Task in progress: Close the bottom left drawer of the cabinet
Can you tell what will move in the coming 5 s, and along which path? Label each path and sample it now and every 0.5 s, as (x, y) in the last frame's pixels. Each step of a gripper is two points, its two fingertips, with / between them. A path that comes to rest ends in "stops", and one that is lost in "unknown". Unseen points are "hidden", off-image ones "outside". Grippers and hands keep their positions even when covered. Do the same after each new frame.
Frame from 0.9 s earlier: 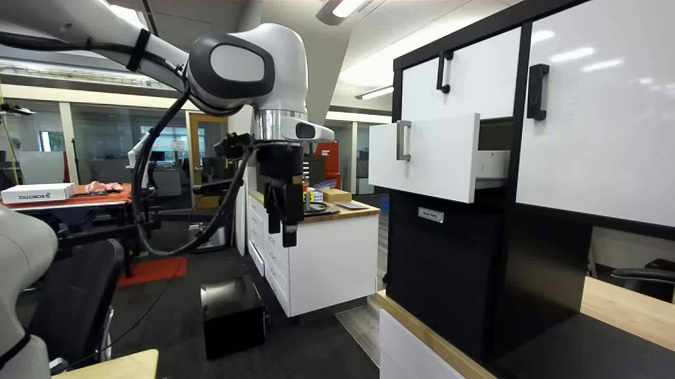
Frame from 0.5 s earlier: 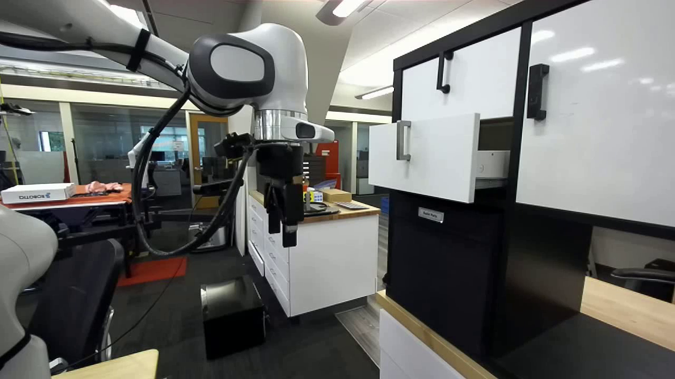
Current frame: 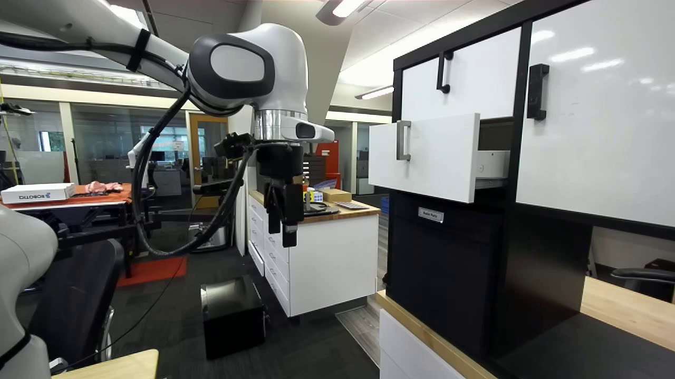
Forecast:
white drawer with silver handle: (424, 157) (424, 157) (424, 157) (424, 157) (424, 157) (424, 157) (424, 157) (424, 157) (426, 157) (429, 157) (440, 157)
black two-finger gripper: (274, 233)/(289, 246) (274, 233)/(289, 246) (288, 222)/(305, 232) (306, 205)/(325, 212) (333, 180)/(354, 185) (361, 158)/(383, 159) (381, 145)/(405, 144) (392, 151)/(408, 151) (397, 152)/(410, 153) (401, 152)/(412, 153) (414, 152)/(424, 153)

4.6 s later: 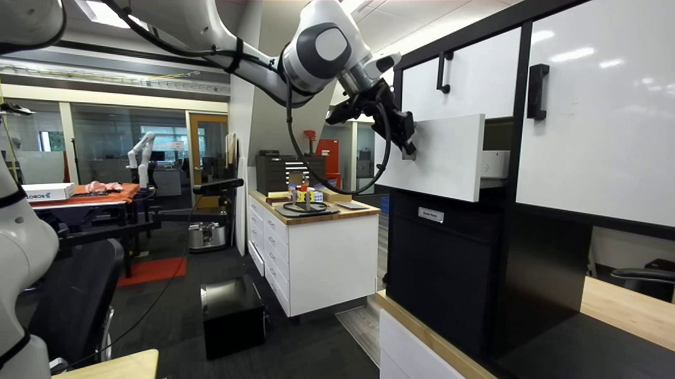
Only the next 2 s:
white drawer with silver handle: (429, 157) (442, 157) (456, 157) stops
black two-finger gripper: (402, 152)/(412, 153) (417, 153)/(427, 153) (431, 154)/(442, 154) (413, 161)/(428, 159) (384, 163)/(407, 158)

